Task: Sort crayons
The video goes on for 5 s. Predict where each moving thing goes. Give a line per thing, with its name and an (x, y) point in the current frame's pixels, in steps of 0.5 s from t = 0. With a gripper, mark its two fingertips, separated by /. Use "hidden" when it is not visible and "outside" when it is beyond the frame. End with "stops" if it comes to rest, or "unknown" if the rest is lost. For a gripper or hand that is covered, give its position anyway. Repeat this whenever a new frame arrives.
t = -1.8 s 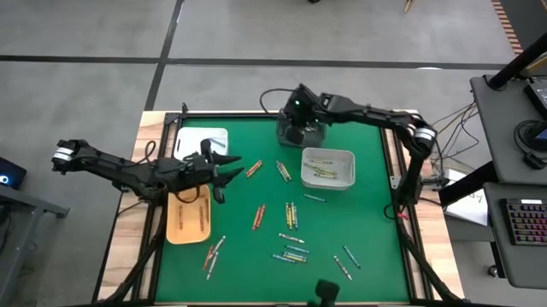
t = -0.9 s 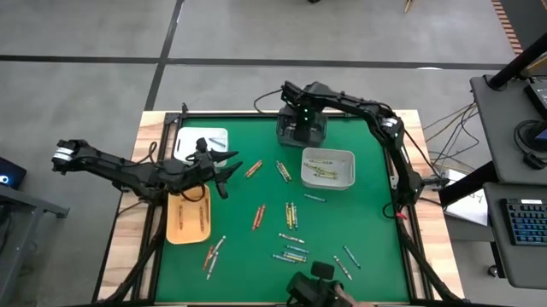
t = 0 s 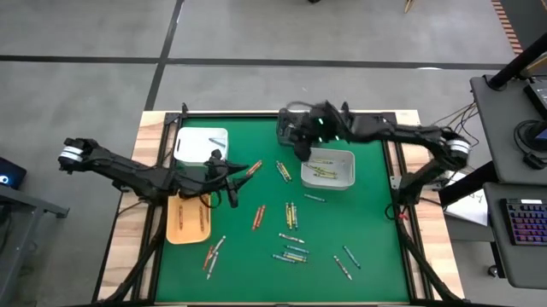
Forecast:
robot's left gripper: (250, 167)/(253, 174) (258, 172)/(261, 180) (264, 170)/(268, 177) (261, 173)/(265, 180) (262, 202)/(263, 210) (260, 216)/(263, 223) (254, 215)/(258, 221) (254, 211)/(258, 217) (255, 208)/(259, 214) (254, 209)/(258, 215) (253, 209)/(253, 209)
robot's right gripper: (289, 138)/(290, 133) (281, 155)/(283, 151) (287, 121)/(288, 120) (287, 157)/(288, 156) (297, 214)/(297, 212) (317, 227)/(317, 226) (314, 220)/(314, 219) (311, 219)/(311, 218) stops

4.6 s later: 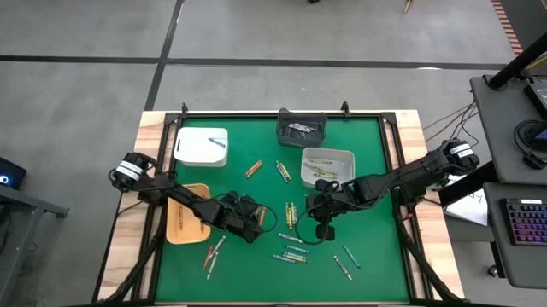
orange crayon: (256, 218) (252, 214) hidden hidden hidden hidden (200, 214) stops
robot's left gripper: (253, 209)/(257, 214) (252, 208)/(252, 208) (227, 185)/(227, 185) (190, 200)/(190, 200) (185, 206)/(185, 206) (182, 204)/(185, 207) (209, 195)/(211, 199) (246, 200)/(246, 206) (253, 195)/(253, 201) (257, 191)/(257, 197) (258, 187)/(258, 193)
robot's right gripper: (308, 216)/(308, 215) (308, 217)/(308, 215) (305, 217)/(305, 216) (304, 215)/(304, 214) (303, 215)/(303, 214) (303, 214)/(303, 213) (303, 212)/(303, 211) (319, 232)/(319, 231) (355, 224)/(356, 223) (321, 206)/(321, 205) (319, 204)/(319, 203)

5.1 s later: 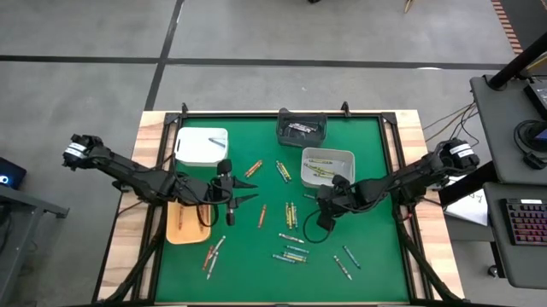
blue crayon: (315, 198) (315, 198) (314, 200) (313, 201) (304, 200) (276, 203) (270, 203) (260, 186) (254, 176) hidden hidden
robot's left gripper: (258, 187)/(258, 193) (257, 186)/(258, 192) (257, 186)/(258, 192) (257, 186)/(258, 191) (257, 186)/(258, 192) (258, 190)/(259, 200) (266, 194)/(267, 205) (268, 195)/(268, 196) (233, 145)/(233, 145) (210, 141)/(210, 141) (207, 142)/(208, 145)
robot's right gripper: (319, 205)/(320, 202) (318, 206)/(321, 199) (318, 205)/(320, 199) (319, 205)/(319, 205) (310, 204)/(310, 204) (274, 203)/(274, 203) (265, 201)/(265, 201) (265, 201)/(265, 198) (271, 188)/(273, 179) stops

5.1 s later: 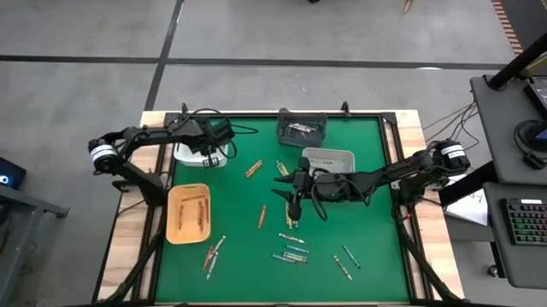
robot's left gripper: (207, 142)/(207, 145) (215, 139)/(217, 142) (250, 158)/(251, 161) (258, 177)/(258, 181) (260, 185)/(261, 188) (266, 203)/(268, 207) (265, 207)/(267, 210) (261, 207)/(265, 213) (261, 209)/(263, 213) (261, 211)/(261, 211) (217, 201)/(217, 201)
robot's right gripper: (272, 189)/(274, 180) (274, 190)/(276, 183) (284, 203)/(286, 196) (302, 218)/(305, 213) (322, 233)/(325, 229) (340, 231)/(343, 226) (340, 230)/(343, 226) (340, 229)/(342, 225) (338, 229)/(340, 224) (337, 228)/(339, 223) (334, 226)/(336, 222)

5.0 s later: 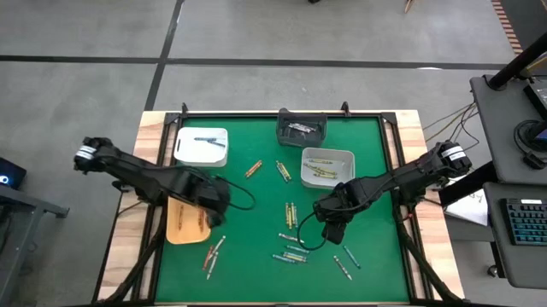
robot's left gripper: (217, 201)/(217, 201) (185, 201)/(185, 201) (182, 201)/(183, 202) (183, 201)/(186, 204) (196, 202)/(199, 205) (221, 191)/(222, 195) (236, 195)/(238, 200) (266, 192)/(267, 197) (263, 174)/(264, 179) (262, 171)/(263, 175) (259, 174)/(261, 178)
robot's right gripper: (334, 226)/(336, 222) (332, 227)/(334, 222) (331, 226)/(333, 221) (331, 226)/(333, 222) (337, 238)/(339, 234) (320, 234)/(321, 230) (305, 198)/(306, 194) (290, 189)/(292, 185) (288, 187)/(290, 183) (289, 185)/(290, 181) (294, 187)/(296, 183)

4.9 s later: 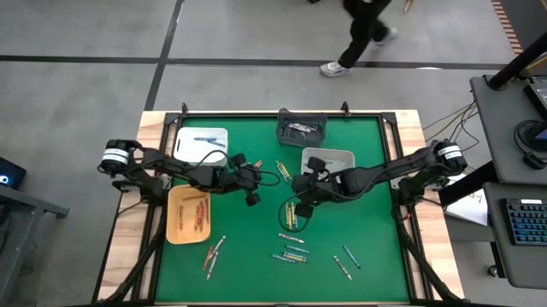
orange crayon: (253, 167) (253, 167) (253, 167) (249, 164) (241, 159) (234, 155) (232, 152) (236, 153) (241, 154) (245, 154) (248, 154)
robot's left gripper: (260, 174)/(261, 178) (257, 171)/(258, 174) (256, 169)/(258, 172) (258, 172)/(259, 175) (256, 173)/(257, 177) (250, 170)/(252, 175) (248, 171)/(251, 178) (249, 172)/(252, 177) (251, 170)/(254, 176) (251, 166)/(254, 174) (214, 163)/(215, 169)

